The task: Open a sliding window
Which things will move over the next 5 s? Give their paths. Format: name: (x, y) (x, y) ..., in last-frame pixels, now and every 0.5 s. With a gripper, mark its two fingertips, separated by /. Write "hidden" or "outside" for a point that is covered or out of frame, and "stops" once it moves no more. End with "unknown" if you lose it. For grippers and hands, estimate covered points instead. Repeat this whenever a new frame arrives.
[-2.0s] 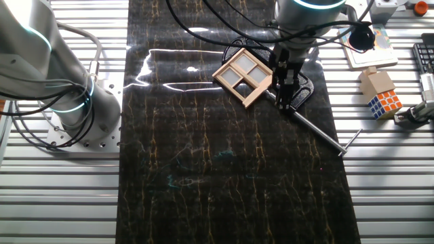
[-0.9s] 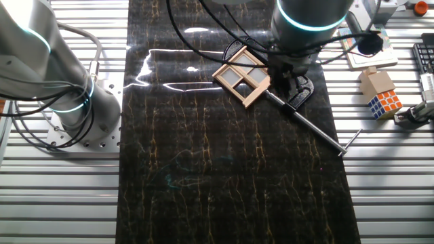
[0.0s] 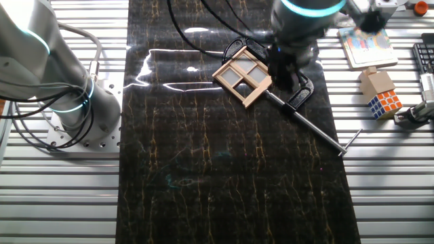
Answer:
gripper: (276, 83)/(276, 83) (276, 70)/(276, 70) (276, 67)/(276, 67) (276, 67)/(276, 67) (276, 67)/(276, 67) (275, 67)/(275, 67) (274, 64)/(274, 64) (252, 48)/(252, 48) (246, 54)/(246, 54) (246, 59)/(246, 59) (246, 61)/(246, 61)

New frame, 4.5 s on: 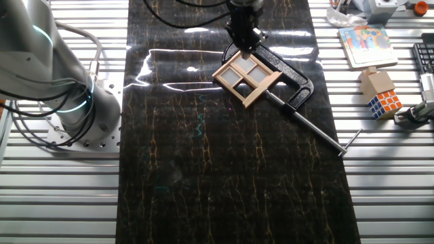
gripper: (246, 58)/(246, 58) (246, 61)/(246, 61) (247, 63)/(247, 63) (250, 64)/(250, 64) (252, 64)/(252, 64) (252, 65)/(252, 65) stops

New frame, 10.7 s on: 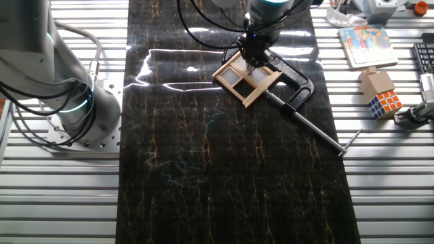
wooden window sash with frosted pane: (245, 63) (245, 63) (245, 63) (245, 63) (245, 63) (246, 65) (250, 67) stops
gripper: (250, 69)/(250, 69) (250, 69)/(250, 69) (249, 68)/(249, 68) (249, 68)/(249, 68) (249, 69)/(249, 69) (250, 71)/(250, 71) (252, 74)/(252, 74) (253, 76)/(253, 76) (256, 78)/(256, 78) (258, 76)/(258, 76) (249, 68)/(249, 68)

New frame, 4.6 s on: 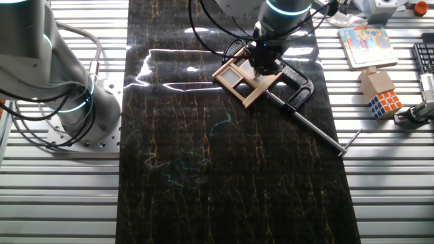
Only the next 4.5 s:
gripper: (257, 75)/(257, 75) (247, 67)/(247, 67) (242, 64)/(242, 64) (241, 62)/(241, 62) (240, 63)/(240, 63) (244, 68)/(244, 68) (248, 70)/(248, 70) (249, 65)/(249, 65) (249, 55)/(249, 55) (236, 38)/(236, 38)

